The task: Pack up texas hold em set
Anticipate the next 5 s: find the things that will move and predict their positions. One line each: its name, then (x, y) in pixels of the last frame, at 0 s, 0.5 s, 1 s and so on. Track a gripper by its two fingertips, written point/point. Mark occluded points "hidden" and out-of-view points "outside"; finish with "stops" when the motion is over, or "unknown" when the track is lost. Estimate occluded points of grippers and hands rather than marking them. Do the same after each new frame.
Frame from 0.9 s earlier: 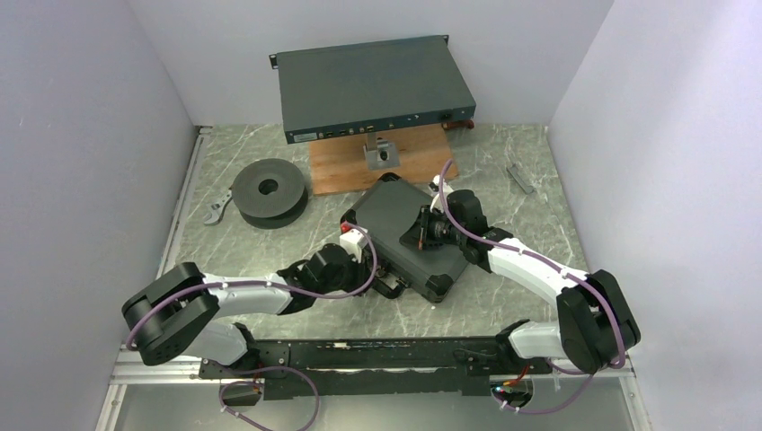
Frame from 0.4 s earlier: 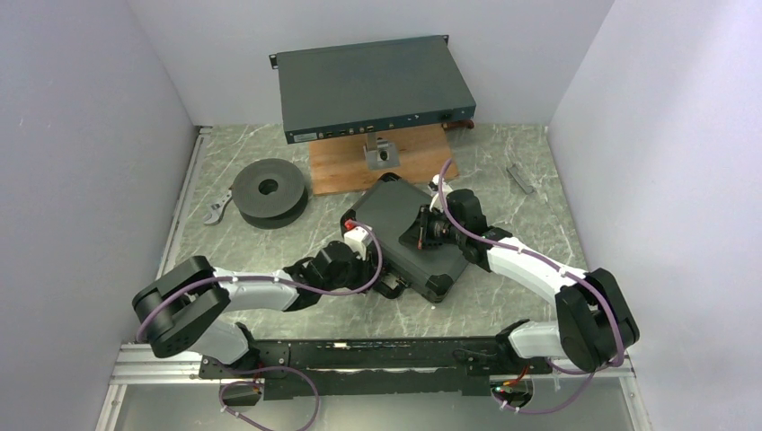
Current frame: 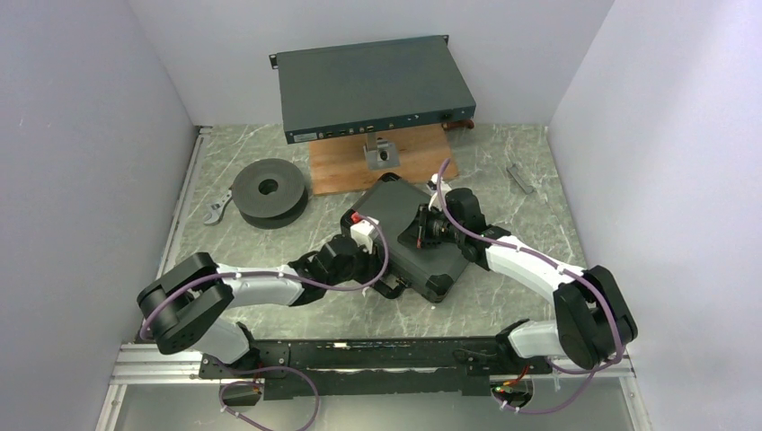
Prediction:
robot's left gripper: (385, 267)/(387, 268) (393, 269)/(394, 270) (385, 252)/(387, 253) (368, 261)/(371, 262) (373, 266)/(379, 268) (379, 270)/(381, 270) (381, 271)/(381, 271) (381, 269)/(382, 269) (366, 257)/(376, 259) (338, 250)/(350, 252) (294, 243)/(324, 248)
robot's right gripper: (400, 241)/(400, 241) (398, 240)/(399, 240) (397, 239)/(397, 239) (396, 239)/(396, 239) (397, 238)/(397, 238) (397, 238)/(397, 238) (397, 238)/(397, 238) (399, 236)/(399, 236) (408, 239)/(408, 239) (415, 237)/(422, 237) (411, 215)/(430, 213)

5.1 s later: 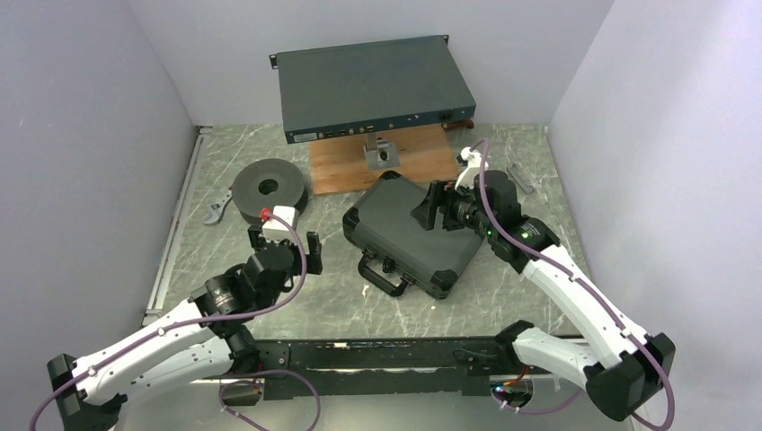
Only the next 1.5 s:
robot's left gripper: (282, 239)/(319, 243) (244, 217)/(286, 222) (226, 217)/(270, 221) (216, 198)/(264, 206)
robot's right gripper: (413, 211)/(440, 208) (458, 196)/(492, 201) (473, 208)/(507, 218) (463, 198)/(499, 202)

